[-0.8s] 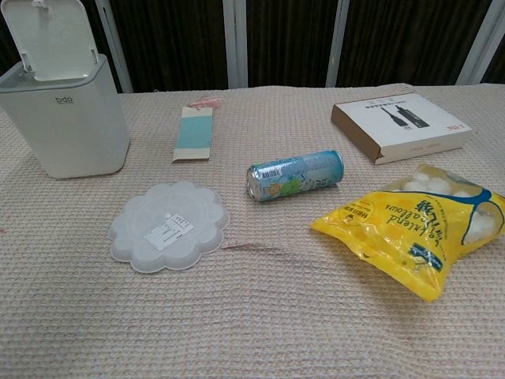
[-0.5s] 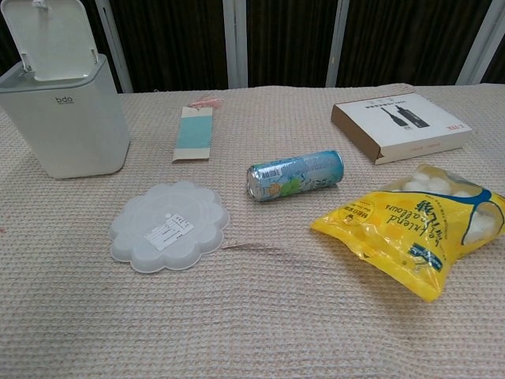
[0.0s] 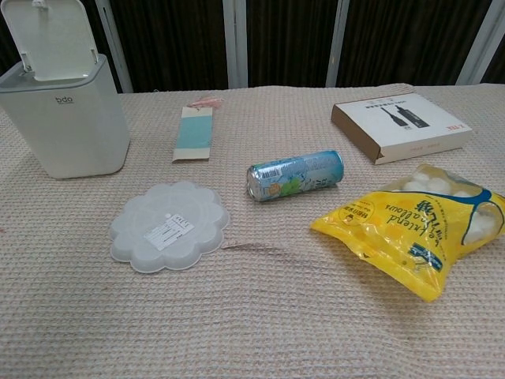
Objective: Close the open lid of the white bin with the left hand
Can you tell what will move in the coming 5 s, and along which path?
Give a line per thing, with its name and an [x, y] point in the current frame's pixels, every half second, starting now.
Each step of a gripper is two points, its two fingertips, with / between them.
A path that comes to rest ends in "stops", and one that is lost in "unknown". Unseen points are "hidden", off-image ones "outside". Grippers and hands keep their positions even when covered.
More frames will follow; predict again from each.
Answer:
white bin lid: [52, 38] [52, 38] [52, 38] [52, 38] [52, 38] [49, 41] [46, 55] [49, 71] stops
left gripper: outside outside outside outside [24, 11]/[27, 8] [28, 17]/[31, 14] [33, 42]/[35, 40] [36, 76]/[38, 74] [39, 78]/[42, 76] [37, 30]/[40, 28] outside

